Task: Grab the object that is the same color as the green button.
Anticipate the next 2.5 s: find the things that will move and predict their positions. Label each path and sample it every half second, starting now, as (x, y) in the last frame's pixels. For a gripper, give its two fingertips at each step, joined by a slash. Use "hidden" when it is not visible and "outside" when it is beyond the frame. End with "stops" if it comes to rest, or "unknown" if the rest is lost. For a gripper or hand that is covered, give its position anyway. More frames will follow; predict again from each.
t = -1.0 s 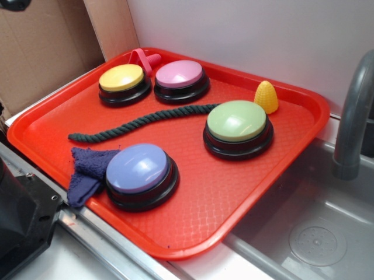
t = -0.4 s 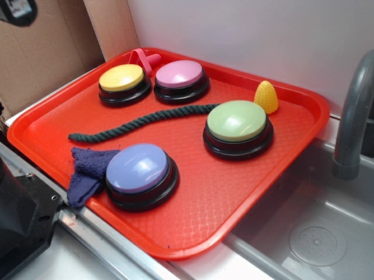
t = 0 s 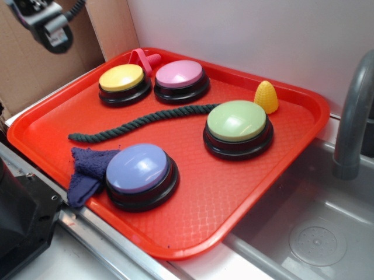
robot's right gripper: (42, 29)/(64, 45) (102, 61)/(115, 84) (136, 92)/(149, 114) (147, 110)/(161, 132) (153, 112)/(165, 131) (158, 121)/(163, 130)

